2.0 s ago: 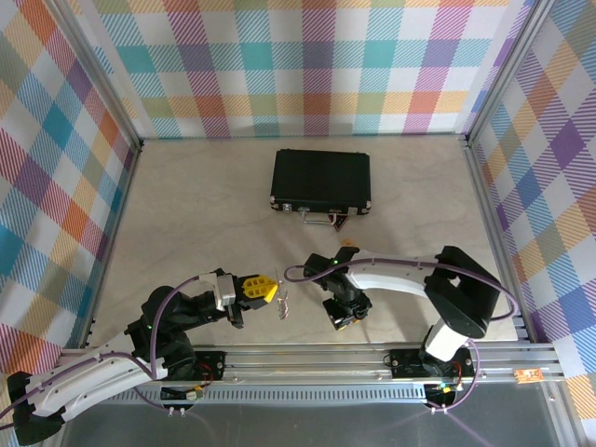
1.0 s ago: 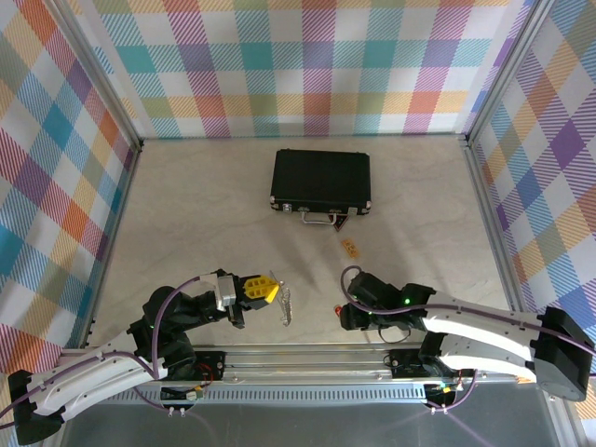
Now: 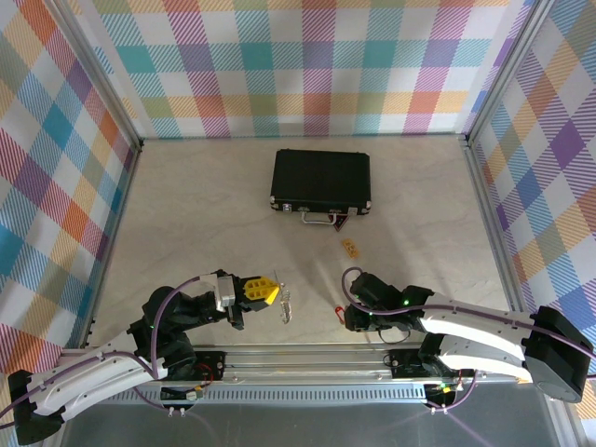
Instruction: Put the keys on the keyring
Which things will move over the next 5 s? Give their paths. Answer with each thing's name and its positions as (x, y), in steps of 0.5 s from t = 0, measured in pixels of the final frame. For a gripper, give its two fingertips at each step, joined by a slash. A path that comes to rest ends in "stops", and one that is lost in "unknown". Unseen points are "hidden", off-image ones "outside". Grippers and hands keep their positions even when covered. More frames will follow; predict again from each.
metal keyring holder with rings: (284, 299) (284, 300) (283, 300) (284, 300) (289, 298) (298, 295) (305, 294) (308, 298) stops
key with red tag: (342, 317) (342, 317) (342, 317) (342, 317) (337, 312) (330, 304) (315, 299) (314, 293) stops
robot's left gripper: (279, 286)/(279, 287) (279, 286)/(280, 287) (279, 286)/(280, 287) (280, 286)/(280, 287) (280, 286)/(281, 287) (295, 285)/(295, 286) (302, 280)/(303, 281) (306, 287)/(306, 288) stops
robot's right gripper: (348, 321)/(356, 321) (349, 323)/(355, 322) (347, 322)/(351, 321) (349, 321)/(351, 321) (348, 318)/(348, 318) (335, 303)/(335, 303) (321, 290)/(321, 290) (317, 287)/(317, 287) stops

